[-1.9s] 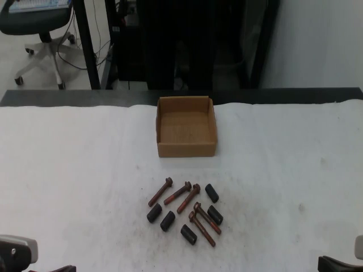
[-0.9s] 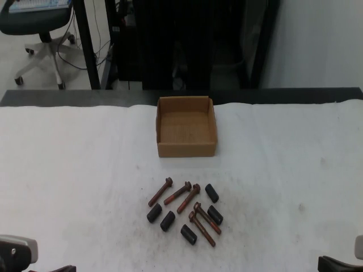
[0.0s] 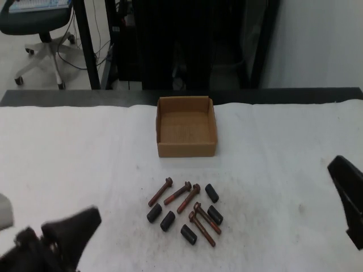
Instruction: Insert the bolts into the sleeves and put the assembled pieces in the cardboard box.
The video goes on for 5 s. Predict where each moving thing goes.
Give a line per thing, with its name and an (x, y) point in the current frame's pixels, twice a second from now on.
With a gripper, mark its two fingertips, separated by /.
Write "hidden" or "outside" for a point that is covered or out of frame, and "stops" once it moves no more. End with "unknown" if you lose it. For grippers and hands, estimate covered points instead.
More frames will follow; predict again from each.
rusty bolt: (161, 192) (161, 192) (161, 192) (161, 192) (161, 192) (161, 192) (160, 181) (158, 161) (152, 146) (125, 146) (99, 146)
left gripper: (99, 216)/(95, 209) (120, 162)/(120, 154) (175, 198)/(172, 190) (179, 200)/(169, 192) (181, 199)/(164, 190) (180, 203)/(161, 192) (179, 193)/(161, 182) (178, 172)/(163, 161) (171, 154)/(159, 144) (141, 149)/(133, 139) (110, 145)/(107, 134)
right gripper: (331, 166)/(338, 158) (271, 158)/(272, 148) (266, 141)/(267, 132) (282, 147)/(283, 137) (288, 149)/(289, 139) (288, 150)/(289, 139) (285, 152)/(286, 142) (281, 156)/(282, 145) (271, 161)/(273, 152) (236, 171)/(245, 168) (201, 182)/(217, 184)

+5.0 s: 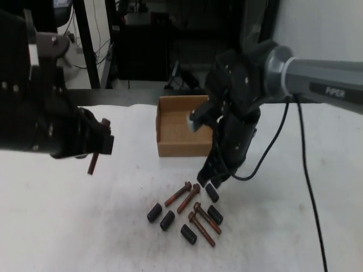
rusty bolt: (99, 146) (99, 150) (99, 151) (99, 151) (99, 151) (99, 151) (100, 129) hidden (162, 5) (171, 16) (180, 27)
black sleeve: (212, 193) (211, 193) (211, 193) (210, 194) (208, 195) (207, 195) (200, 174) (184, 67) (183, 107) (183, 100) (183, 93)
left gripper: (110, 145)/(107, 134) (111, 149)/(107, 137) (111, 150)/(108, 138) (111, 150)/(108, 138) (111, 150)/(108, 138) (111, 150)/(108, 138) (108, 128)/(107, 116) outside outside outside (186, 17)/(184, 5)
right gripper: (201, 182)/(217, 184) (196, 187)/(215, 184) (193, 190)/(214, 185) (194, 196)/(215, 192) (195, 202)/(214, 199) (194, 201)/(213, 199) (191, 177)/(205, 182) (178, 75)/(181, 62) (175, 117)/(179, 100) (174, 110)/(180, 93) (174, 102)/(181, 87)

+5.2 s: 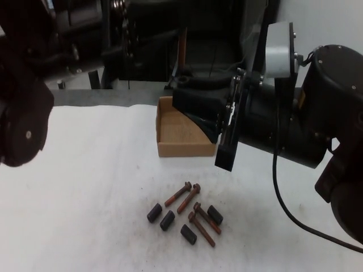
rusty bolt: (183, 31) (181, 41) (198, 52) (182, 31) (183, 40) (184, 49) (185, 57) (185, 76) (188, 90) (198, 84) (189, 92)
black sleeve: (183, 91) (181, 94) (180, 94) (180, 101) (181, 101) (183, 100) (184, 97) (185, 85) (187, 82) (198, 78) (188, 87)
left gripper: (186, 17)/(184, 5) (188, 28)/(185, 17) (205, 40)/(202, 27) (188, 16)/(184, 6) (189, 27)/(186, 16) (190, 37)/(187, 26) (191, 46)/(187, 34) (195, 66)/(184, 48) (182, 54)/(169, 39) (154, 34)/(143, 24) (132, 75)/(127, 64)
right gripper: (174, 99)/(181, 84) (173, 102)/(180, 87) (172, 103)/(179, 87) (172, 109)/(179, 95) (173, 107)/(180, 93) (175, 105)/(182, 91) (175, 102)/(182, 88) (176, 90)/(184, 75) (178, 87)/(184, 73) (183, 79)/(184, 67) (179, 83)/(183, 77)

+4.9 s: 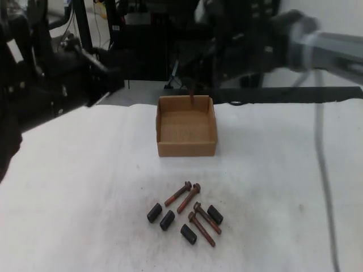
rusty bolt: (189, 84) (186, 113) (186, 131) (186, 132) (186, 132) (186, 132) hidden hidden hidden hidden hidden
black sleeve: (188, 78) (186, 111) (185, 130) (185, 131) (185, 131) hidden hidden hidden hidden hidden hidden
left gripper: (136, 63)/(127, 57) (122, 105)/(125, 86) (116, 127)/(126, 101) (169, 177)/(177, 161) (186, 168)/(196, 161) (196, 192)/(201, 183) (201, 197)/(188, 193) (202, 200)/(184, 197) (202, 202)/(186, 198) stops
right gripper: (180, 78)/(182, 69) (176, 96)/(186, 99) (179, 92)/(194, 103) (221, 104)/(237, 124) (285, 152)/(284, 140) (291, 161)/(291, 147) (286, 163)/(290, 145) (285, 163)/(290, 144) (285, 163)/(290, 144) (286, 167)/(291, 148) (287, 169)/(292, 151)

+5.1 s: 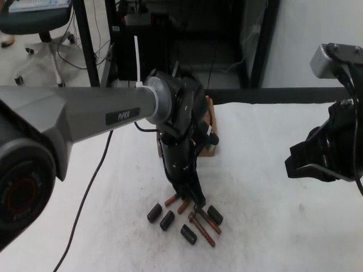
rusty bolt: (179, 194) (142, 166) (105, 138) (81, 123) (75, 129) (74, 134) (72, 137) (72, 137) (72, 137) (72, 140) (71, 143)
black sleeve: (215, 215) (215, 215) (215, 215) (215, 215) (215, 215) (214, 216) (212, 216) (212, 214) (216, 209) (218, 207) (220, 208)
left gripper: (202, 204)/(185, 196) (159, 168)/(148, 160) (116, 132)/(110, 124) (88, 113)/(86, 104) (83, 118)/(81, 109) (82, 123)/(80, 114) (81, 127)/(79, 117) (81, 127)/(78, 117) (81, 127)/(78, 118) (81, 130)/(78, 120) (81, 133)/(78, 123)
right gripper: (288, 170)/(292, 151) (237, 163)/(243, 148) (187, 156)/(194, 146) (166, 165)/(177, 158) (188, 196)/(208, 194) (191, 211)/(212, 210) (194, 222)/(215, 221) (194, 220)/(216, 218) (199, 213)/(219, 211) (201, 211)/(220, 206) (208, 215)/(226, 210)

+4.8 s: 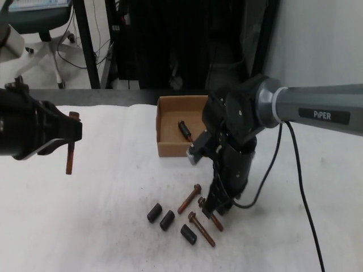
rusty bolt: (71, 143) (71, 143) (71, 143) (73, 121) (92, 25) (141, 0) (146, 0) (150, 0) stops
black sleeve: (220, 207) (220, 209) (218, 208) (216, 189) (199, 104) (156, 65) (153, 49) (149, 33) (150, 35) (152, 34) (156, 28)
left gripper: (81, 133)/(78, 123) (81, 133)/(78, 123) (81, 133)/(78, 123) (81, 109)/(79, 100) (84, 16)/(81, 7) outside outside outside outside outside outside
right gripper: (207, 214)/(225, 210) (209, 218)/(227, 211) (207, 217)/(225, 211) (206, 198)/(221, 191) (194, 112)/(200, 101) (148, 78)/(156, 62) (145, 62)/(153, 46) (142, 45)/(151, 31) (142, 47)/(151, 33) (145, 46)/(154, 32) (148, 39)/(158, 26)

